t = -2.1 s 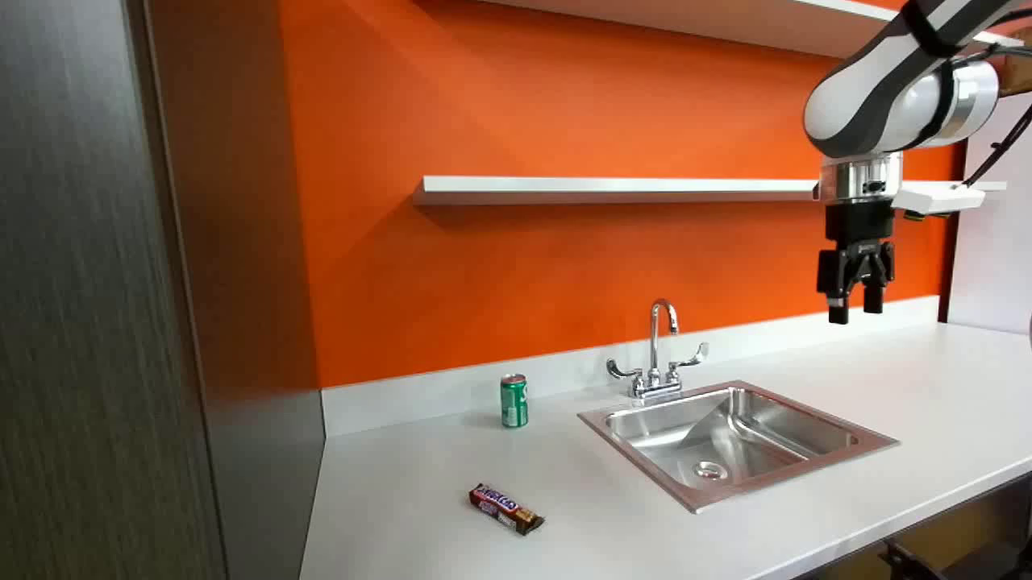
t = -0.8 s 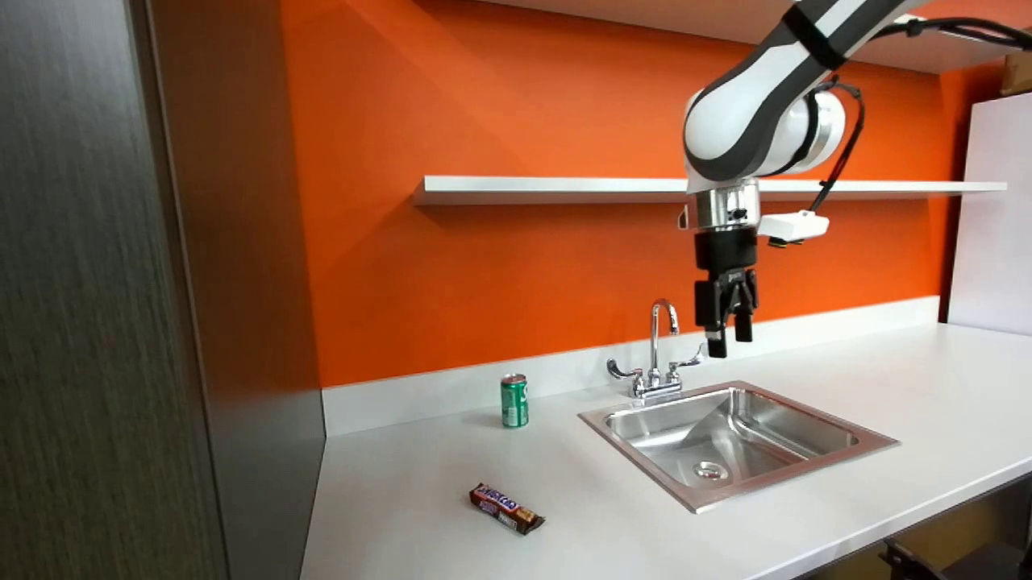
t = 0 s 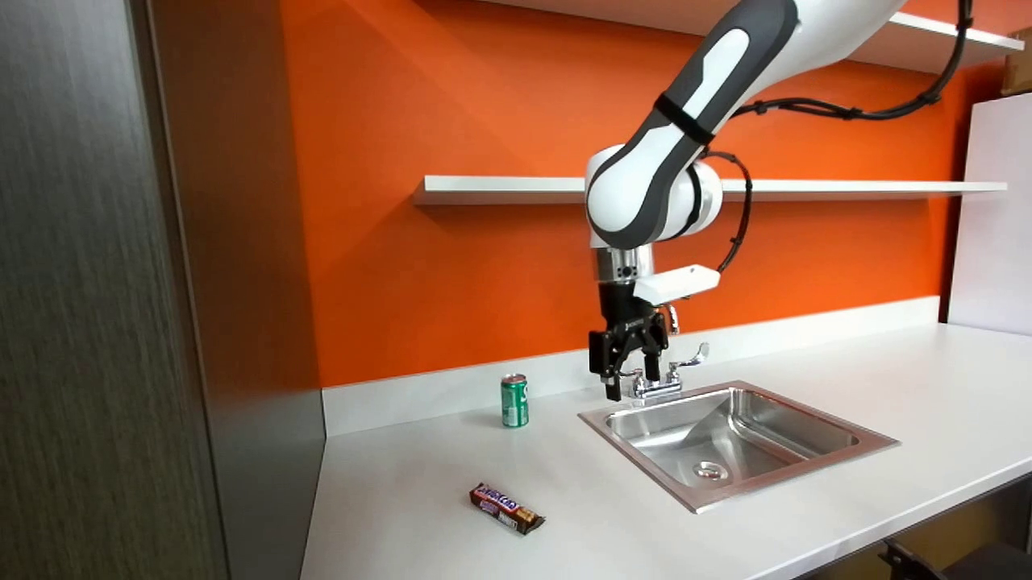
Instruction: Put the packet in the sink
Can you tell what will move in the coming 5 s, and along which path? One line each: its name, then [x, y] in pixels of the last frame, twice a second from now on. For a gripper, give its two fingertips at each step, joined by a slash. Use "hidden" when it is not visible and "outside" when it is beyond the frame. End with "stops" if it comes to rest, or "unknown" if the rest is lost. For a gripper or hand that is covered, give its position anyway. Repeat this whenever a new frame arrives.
gripper: [649, 380]/[616, 398] [605, 415]/[571, 438] [568, 439]/[533, 464] [546, 461]/[511, 488] [533, 471]/[497, 499] [525, 481]/[488, 511] [519, 486]/[482, 515] [518, 488]/[481, 517] [520, 488]/[483, 516] [521, 491]/[486, 517] [514, 505]/[499, 516]

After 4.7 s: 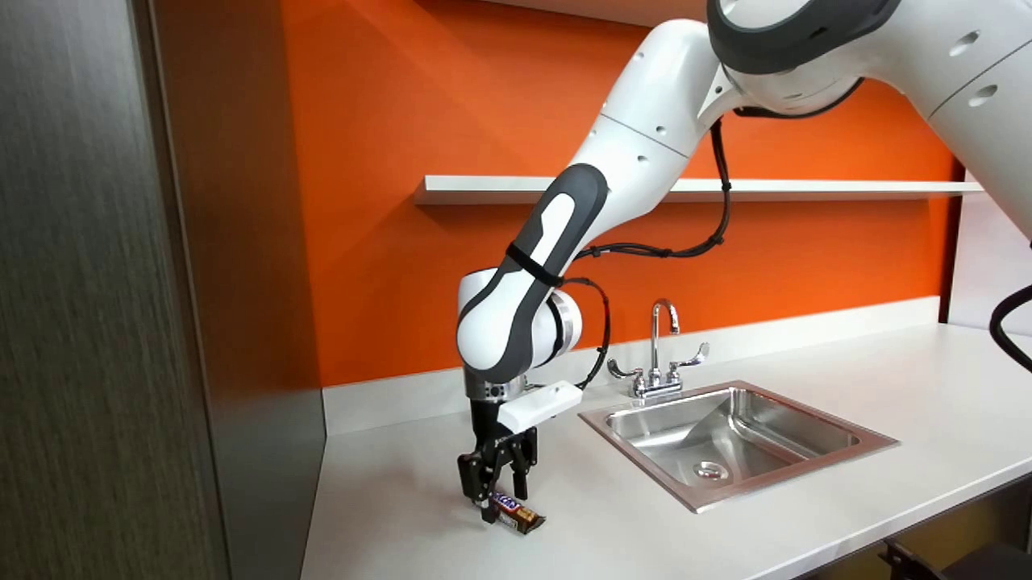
Snickers candy bar packet: [506, 509] [508, 509] [515, 492] [534, 460] [572, 423] [636, 402] [677, 409] [691, 432] [693, 452] [693, 472] [695, 480]
gripper: [519, 496]/[490, 518] [511, 508]/[503, 514] [514, 499]/[506, 505] [530, 455]/[523, 460] [569, 423]/[562, 426] [637, 403]/[629, 405] [682, 410]/[674, 412] [694, 434]/[686, 435] [698, 460]/[690, 462] [701, 484]/[693, 486] [704, 489]/[693, 491]

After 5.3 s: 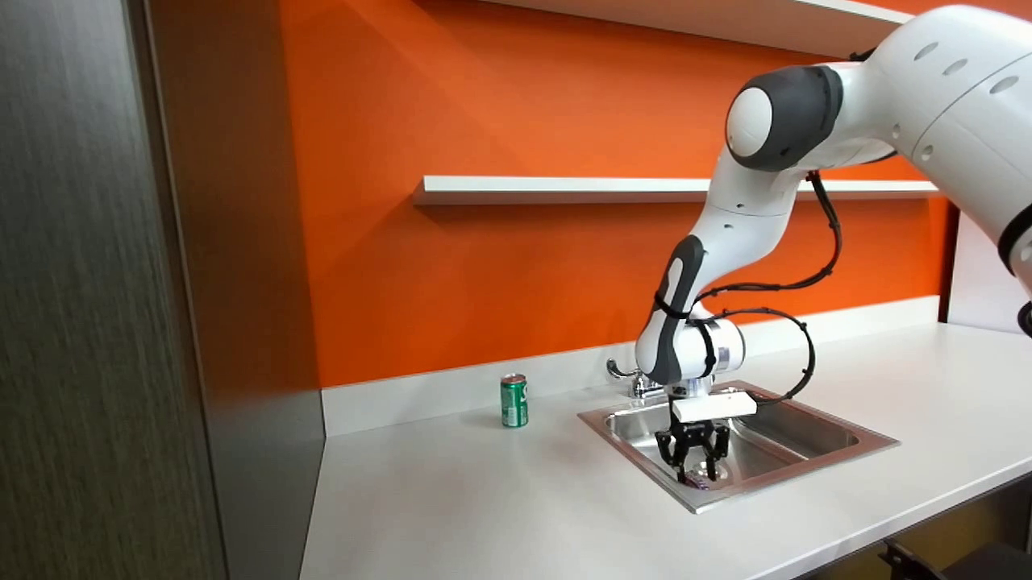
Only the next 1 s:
gripper: [710, 479]/[684, 484] [714, 444]/[674, 451] [735, 435]/[692, 442]

